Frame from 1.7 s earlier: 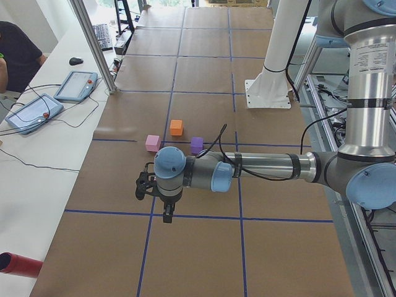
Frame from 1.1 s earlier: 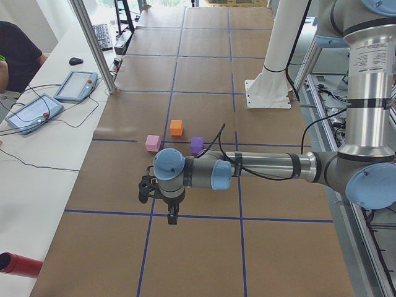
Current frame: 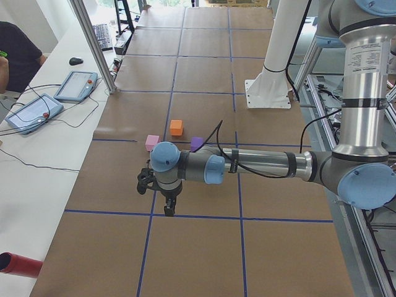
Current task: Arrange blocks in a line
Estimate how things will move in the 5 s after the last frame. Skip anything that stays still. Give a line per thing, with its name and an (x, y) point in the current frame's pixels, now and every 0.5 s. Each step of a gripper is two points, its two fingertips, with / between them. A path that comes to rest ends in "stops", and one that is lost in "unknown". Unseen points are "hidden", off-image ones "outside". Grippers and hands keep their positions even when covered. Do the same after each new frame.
orange block: (176, 127) (176, 127) (176, 127) (176, 127) (176, 127) (176, 127) (176, 127) (176, 127) (176, 127) (173, 126) (166, 122)
robot's left gripper: (172, 212)/(176, 190) (162, 176)/(167, 158) (164, 142)/(168, 127) (176, 128)/(178, 115) (177, 129)/(178, 116) (176, 130)/(176, 118) (177, 132)/(178, 120) (178, 133)/(179, 121) (177, 134)/(178, 123) (176, 133)/(177, 125) (166, 125)/(167, 116)

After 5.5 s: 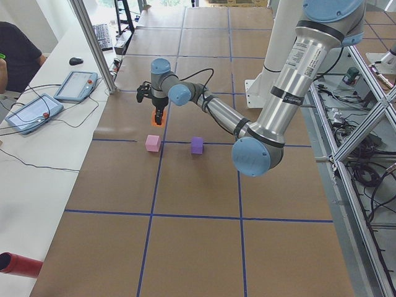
orange block: (159, 119) (163, 130) (166, 139) (170, 141) (173, 142) stops
robot's left gripper: (158, 130)/(161, 122) (162, 142)/(164, 134) (169, 145)/(171, 136) (173, 148)/(176, 140) (175, 150)/(177, 142) (175, 149)/(177, 140) (175, 149)/(177, 141) (175, 150)/(177, 141) (175, 151)/(177, 140) (174, 149)/(176, 136) (172, 144)/(175, 131)

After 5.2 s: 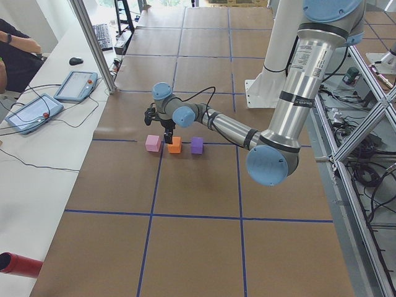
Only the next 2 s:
robot's left gripper: (169, 144)/(172, 130) (165, 163)/(169, 147) (163, 195)/(169, 176) (171, 217)/(175, 195) (172, 220)/(175, 198)

